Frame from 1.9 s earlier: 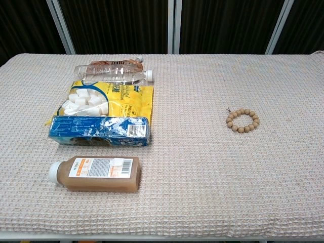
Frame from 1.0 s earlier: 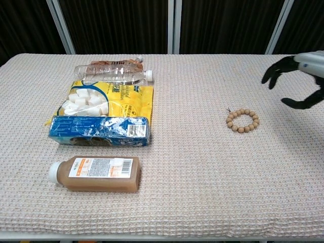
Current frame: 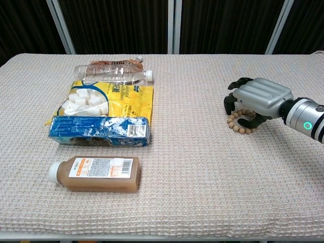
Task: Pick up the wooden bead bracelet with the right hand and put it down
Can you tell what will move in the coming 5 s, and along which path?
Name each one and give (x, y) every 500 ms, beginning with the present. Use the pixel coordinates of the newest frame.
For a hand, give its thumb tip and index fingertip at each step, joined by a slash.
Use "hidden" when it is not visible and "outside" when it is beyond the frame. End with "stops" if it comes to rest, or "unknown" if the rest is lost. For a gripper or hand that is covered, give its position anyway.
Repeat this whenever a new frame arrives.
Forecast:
wooden bead bracelet: (243, 121) (249, 115) (258, 93) (254, 59) (239, 53) (244, 60) (245, 68) (240, 73) (238, 73) (234, 70) (236, 73)
five-fingered robot hand: (238, 121)/(228, 113) (241, 108)/(240, 103) (258, 84)/(260, 80) (261, 49)/(257, 48) (256, 43)/(236, 32) (258, 36)/(234, 46) (255, 48)/(242, 57) (252, 57)/(241, 63) (249, 58)/(241, 63) (245, 54)/(231, 59) (250, 56)/(237, 62)

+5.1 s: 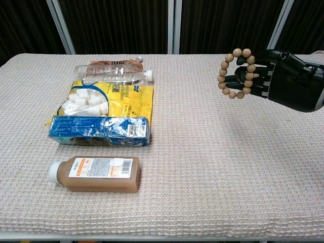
wooden bead bracelet: (236, 74) (239, 75) (246, 74) (247, 66) (264, 68) (260, 65) (262, 63) (254, 72) (241, 92) (229, 93) (228, 93)
five-fingered robot hand: (251, 56)/(238, 62) (252, 60)/(245, 66) (256, 57)/(247, 64) (269, 41)/(245, 53) (276, 47)/(266, 57) (276, 49)/(268, 53) (276, 50)/(265, 52) (266, 60)/(254, 58) (246, 88)/(239, 75) (276, 80)/(271, 42) outside

